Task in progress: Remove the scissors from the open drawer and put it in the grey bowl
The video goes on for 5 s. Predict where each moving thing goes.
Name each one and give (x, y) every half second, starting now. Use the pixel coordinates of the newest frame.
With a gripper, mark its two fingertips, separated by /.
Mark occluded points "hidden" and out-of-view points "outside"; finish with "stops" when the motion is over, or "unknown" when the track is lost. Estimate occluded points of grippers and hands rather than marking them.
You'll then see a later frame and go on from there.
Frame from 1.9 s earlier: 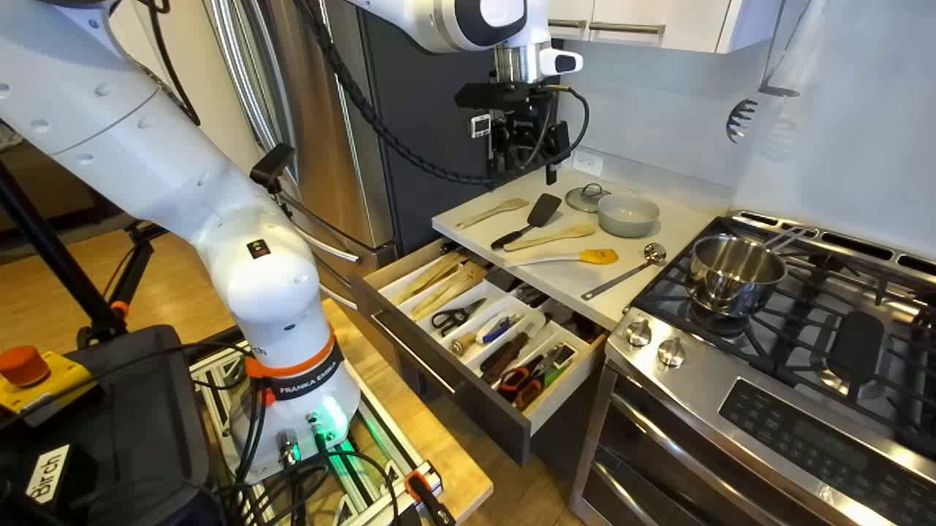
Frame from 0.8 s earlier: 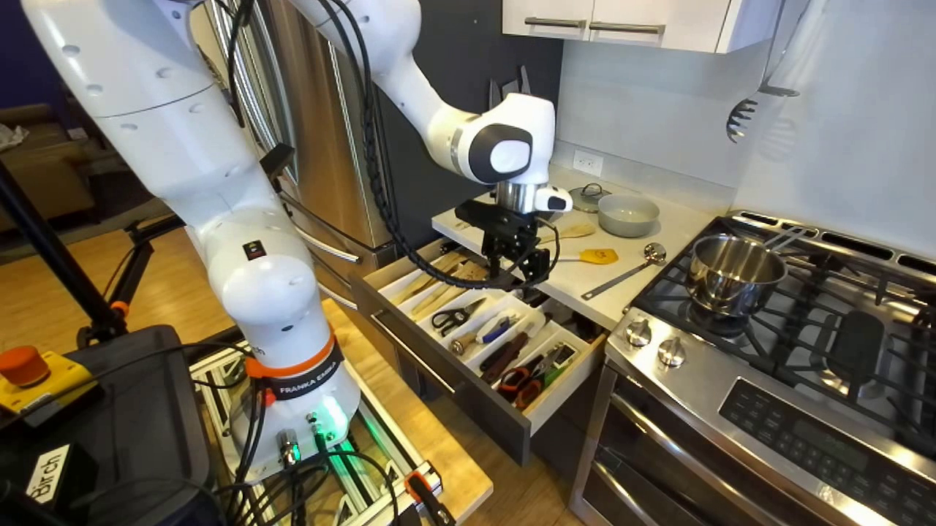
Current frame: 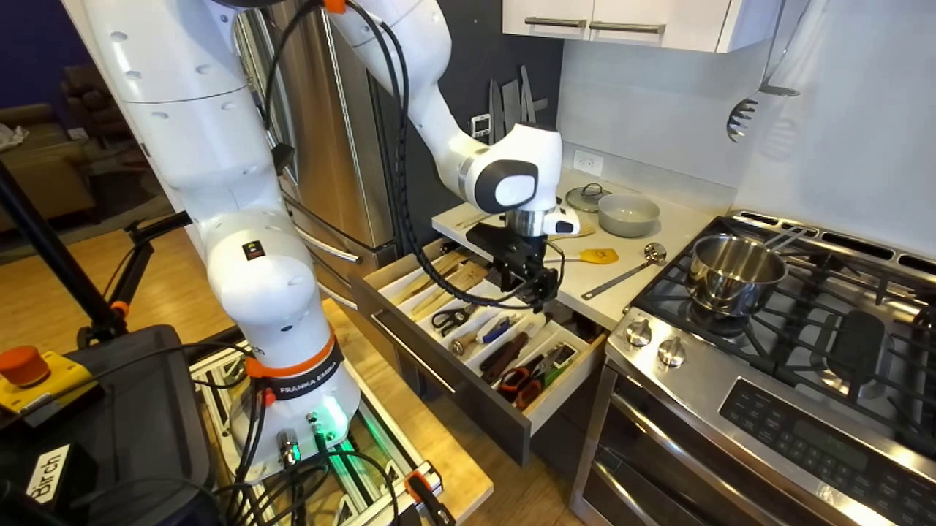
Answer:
red and black scissors: (526, 378) (526, 378) (526, 378) (526, 378) (526, 381) (532, 365) (518, 342) (498, 319) (488, 296) (536, 270) (571, 255)
gripper: (538, 311)/(507, 292) (521, 361)/(493, 337) (520, 379)/(495, 358) (516, 379)/(502, 368) (513, 377)/(508, 374) (519, 366)/(516, 363) (505, 351)/(502, 349) (477, 324)/(473, 323) (466, 301)/(462, 300) (502, 261)/(498, 259) (572, 247)/(568, 245)

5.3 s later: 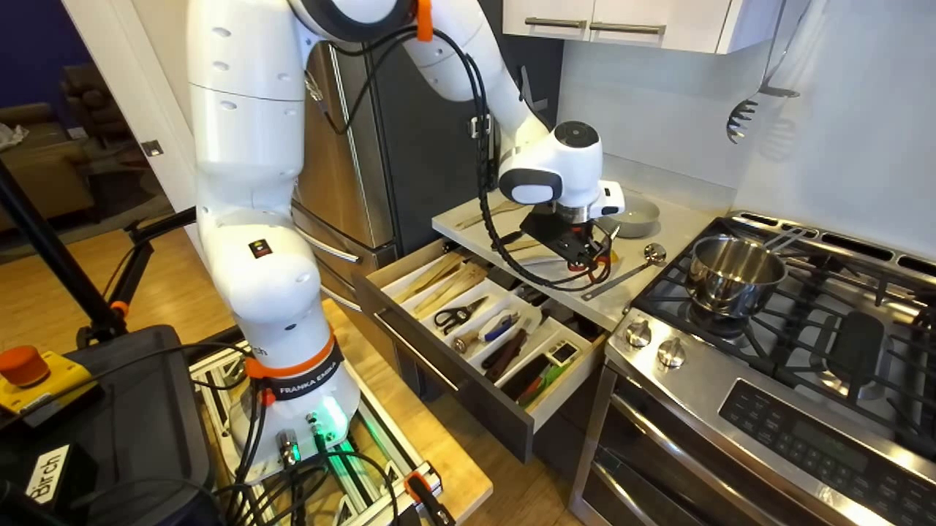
red and black scissors: (582, 257) (589, 262) (626, 230) (639, 219) (639, 212) (637, 206) (635, 199) (632, 207) stops
gripper: (577, 259)/(573, 257) (581, 270)/(578, 268) (613, 244)/(609, 243) (631, 228)/(627, 228) (626, 213)/(623, 214) (632, 202)/(628, 203) (629, 205)/(625, 206) (632, 210)/(622, 213) (644, 192)/(618, 200) (629, 174)/(598, 178) (603, 168)/(571, 167)

